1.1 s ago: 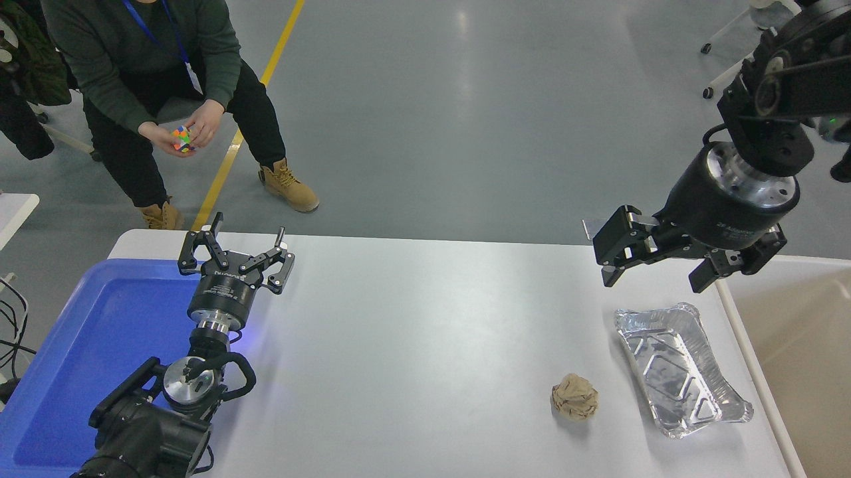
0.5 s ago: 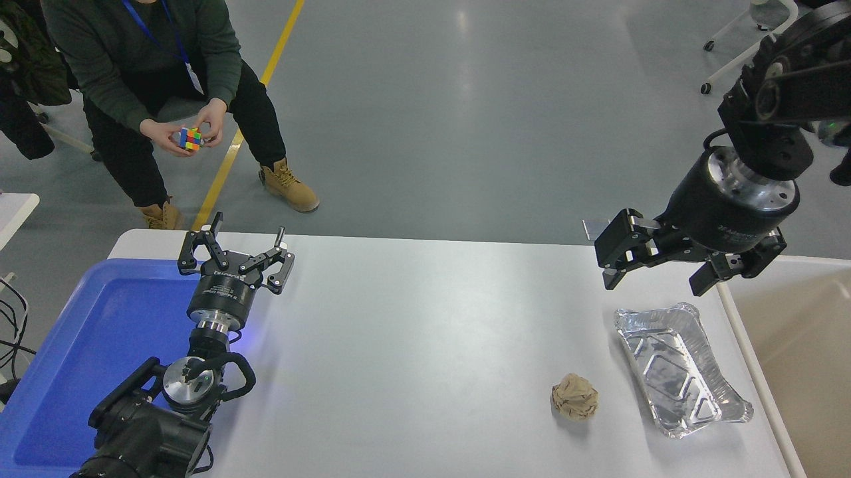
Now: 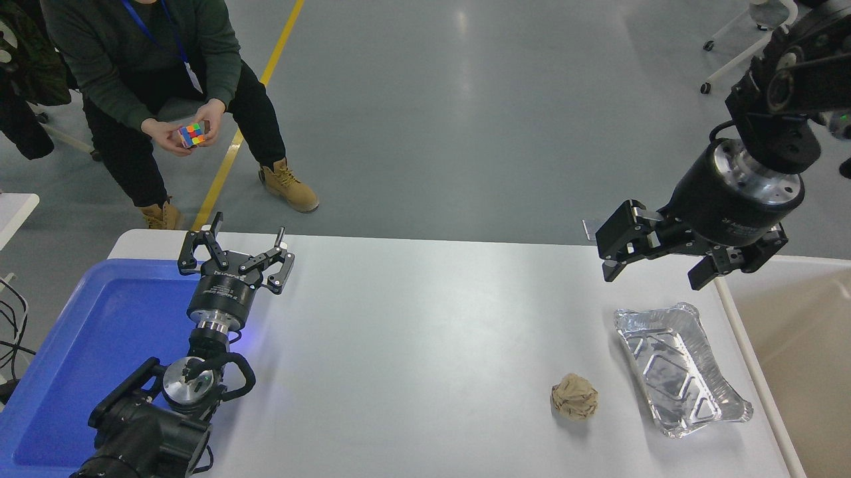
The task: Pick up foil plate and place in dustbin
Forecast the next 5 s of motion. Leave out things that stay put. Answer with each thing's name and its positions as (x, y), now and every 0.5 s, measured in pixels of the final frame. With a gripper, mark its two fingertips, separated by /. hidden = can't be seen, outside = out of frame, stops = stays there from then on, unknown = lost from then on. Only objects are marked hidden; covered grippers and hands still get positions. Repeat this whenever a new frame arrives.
silver foil tray: (677, 369) (677, 369) (677, 369) (677, 369) (677, 369) (677, 369) (677, 369) (680, 370) (690, 361) (710, 310) (779, 226)
robot's right gripper: (615, 272)/(694, 280) (632, 278)/(708, 290) (658, 302)/(725, 312) (672, 331)/(731, 334) (682, 345)/(738, 347) (693, 355)/(748, 354) (691, 357)/(724, 355) (704, 353)/(704, 353) (707, 350)/(707, 350) (740, 298)/(740, 298) (827, 211)/(827, 211)

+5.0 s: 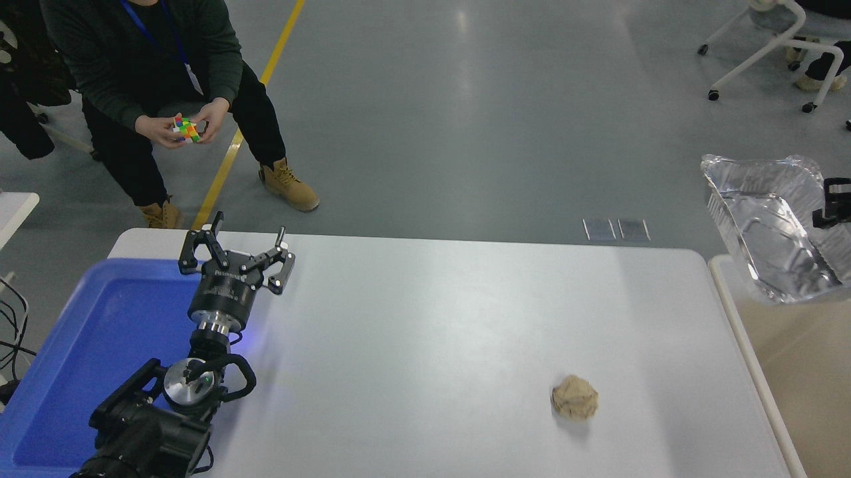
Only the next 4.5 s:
silver foil tray: (778, 227) (825, 177) (847, 201) (847, 265) (842, 311) (839, 328) hidden (773, 392) stops
robot's right gripper: (825, 213)/(825, 213) outside outside outside outside outside outside outside (849, 163)/outside (747, 134)/(812, 154)

